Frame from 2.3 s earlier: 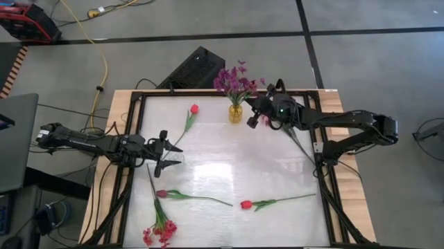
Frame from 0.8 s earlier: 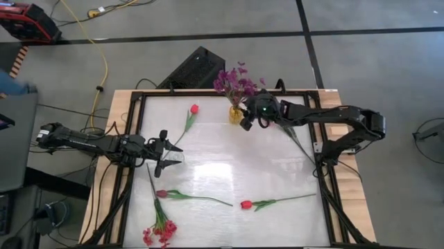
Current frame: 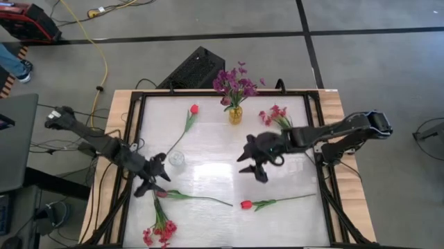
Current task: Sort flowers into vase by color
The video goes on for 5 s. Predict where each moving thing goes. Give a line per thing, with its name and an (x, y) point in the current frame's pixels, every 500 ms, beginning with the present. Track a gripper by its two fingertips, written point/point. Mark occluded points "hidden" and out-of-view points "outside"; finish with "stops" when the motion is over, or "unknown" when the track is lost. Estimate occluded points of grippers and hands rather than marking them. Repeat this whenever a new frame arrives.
dark purple tulip: (189, 197) (189, 197) (189, 197) (201, 184) (214, 169) (234, 134) (246, 95) (242, 86) (238, 89) (235, 92) (235, 94)
robot's left gripper: (171, 182)/(166, 192) (180, 186)/(175, 195) (180, 188)/(176, 197) (181, 187)/(176, 197) (182, 186)/(177, 196) (193, 172)/(190, 182) (197, 157)/(196, 167) (197, 152)/(197, 162) stops
robot's right gripper: (239, 172)/(238, 161) (215, 195)/(213, 185) (199, 203)/(199, 193) (200, 199)/(200, 197) (215, 182)/(215, 182) (238, 138)/(238, 137) (250, 96)/(250, 95) (239, 87)/(239, 87) (238, 86)/(238, 86) (234, 91)/(234, 91) (235, 96)/(236, 96)

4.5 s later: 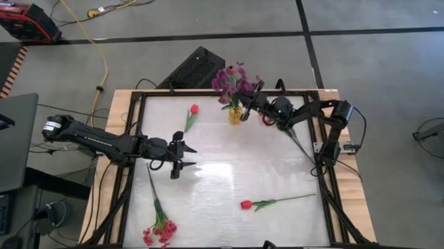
dark purple tulip: (234, 92) (235, 94) (239, 97) (245, 103) (254, 109) (259, 111) (264, 112) (267, 113) (268, 115) (275, 111) (271, 123)
red flower bunch: (284, 127) (284, 127) (284, 127) (284, 127) (284, 127) (284, 127) (284, 127) (284, 127) (284, 127) (290, 105) (288, 103)
yellow glass vase: (235, 114) (237, 115) (236, 115) (239, 116) (243, 118) stops
purple flower bunch: (234, 88) (237, 89) (235, 89) (238, 91) (242, 93) (243, 95) (243, 95) (243, 95) (241, 93) (250, 104) (245, 103)
robot's left gripper: (197, 152)/(196, 162) (196, 153)/(196, 163) (196, 153)/(196, 163) (196, 153)/(196, 163) (196, 153)/(196, 163) (196, 154)/(196, 164) (196, 154)/(196, 164) (194, 157)/(193, 166) (193, 162)/(192, 171) stops
robot's right gripper: (234, 91)/(234, 91) (235, 96)/(236, 95) (234, 100)/(235, 97) (235, 106)/(238, 98) (252, 106)/(256, 98) (260, 115)/(263, 107) (277, 127)/(282, 121) (288, 135)/(294, 130) (291, 139)/(294, 136) (296, 116)/(296, 116) (286, 112)/(287, 112)

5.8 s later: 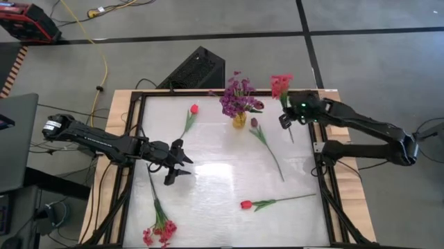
dark purple tulip: (264, 144) (264, 144) (264, 144) (264, 144) (264, 144) (264, 144) (264, 144) (264, 144) (264, 140) (264, 130) (264, 118)
red flower bunch: (284, 99) (284, 112) (242, 167) (214, 162) (195, 151) (181, 137) (179, 132) (182, 134) (184, 137) (188, 143) (190, 147)
robot's left gripper: (193, 163)/(191, 173) (197, 162)/(195, 171) (202, 159)/(199, 170) (202, 159)/(199, 170) (199, 162)/(199, 162) (183, 145)/(183, 145) (179, 148)/(179, 148) (180, 149)/(180, 149) (180, 149)/(180, 152) (178, 145)/(178, 153) (173, 142)/(173, 150)
robot's right gripper: (283, 111)/(283, 110) (270, 127)/(270, 127) (226, 168)/(226, 167) (195, 162)/(195, 161) (196, 162)/(196, 156) (225, 165)/(226, 153) (248, 152)/(254, 143) (259, 143)/(267, 136) (264, 148)/(271, 142) (267, 144)/(267, 143) (272, 117)/(272, 117)

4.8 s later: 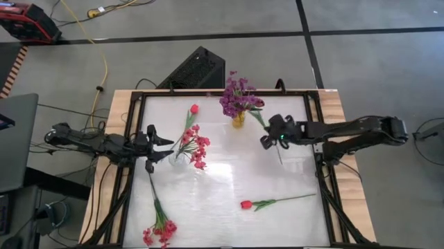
dark purple tulip: (264, 124) (265, 107) (267, 90) (271, 80) (264, 82) (258, 83) (251, 86) (248, 85) (244, 88) (241, 93) (243, 96)
robot's right gripper: (264, 128)/(264, 128) (266, 95)/(266, 95) (263, 86)/(263, 86) (265, 84)/(265, 84) (255, 85)/(255, 85) (251, 85)/(251, 85) (249, 85)/(249, 85) (247, 87)/(247, 87) (244, 92)/(244, 92) (241, 97)/(241, 97) (240, 99)/(241, 98)

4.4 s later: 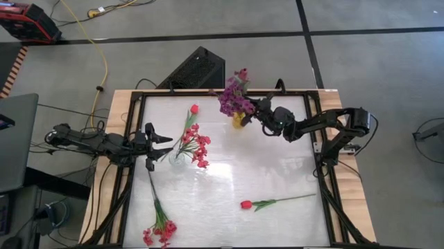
dark purple tulip: (241, 92) (243, 96) (247, 99) (254, 101) stops
red flower bunch: (160, 218) (160, 218) (160, 218) (160, 218) (160, 218) (160, 218) (160, 218) (160, 218) (160, 218) (158, 213) (151, 186)
robot's left gripper: (173, 140)/(173, 148) (173, 141)/(173, 149) (173, 141)/(173, 149) (173, 141)/(173, 149) (173, 141)/(173, 149) (166, 150)/(164, 158) (164, 183)/(159, 191) (160, 195)/(155, 202) (158, 197)/(152, 203) (162, 202)/(161, 202) (169, 182)/(169, 182)
robot's right gripper: (241, 96)/(241, 96) (240, 99)/(241, 98) (245, 98)/(248, 95) (253, 110)/(258, 103) (271, 119)/(275, 111) (271, 139)/(273, 130) (268, 150)/(270, 141) (265, 154)/(267, 144) (260, 162)/(263, 152) (259, 164)/(261, 154) (259, 167)/(262, 157)

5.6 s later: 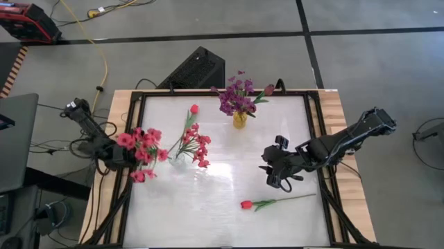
red flower bunch: (143, 154) (155, 149) (163, 150) (162, 149) (172, 140) (175, 140) stops
red tulip: (272, 201) (272, 201) (272, 201) (272, 201) (272, 201) (272, 201) (272, 201) (264, 205) (222, 203) (192, 177) (190, 177)
robot's left gripper: (159, 152)/(159, 152) (165, 148)/(165, 148) (169, 150)/(169, 150) (170, 149)/(170, 149) (171, 142)/(172, 146) (172, 142)/(174, 148) (168, 149)/(169, 156) (166, 163)/(164, 169) (166, 176)/(162, 183) (180, 178)/(178, 186) (191, 181)/(189, 189)
robot's right gripper: (259, 167)/(262, 157) (259, 167)/(262, 157) (259, 167)/(262, 157) (259, 177)/(261, 167) (257, 198)/(257, 188) (265, 205)/(264, 194) (279, 208)/(279, 198) (278, 206)/(278, 205) (221, 209)/(221, 209) (192, 180)/(192, 180) (189, 183)/(189, 183)

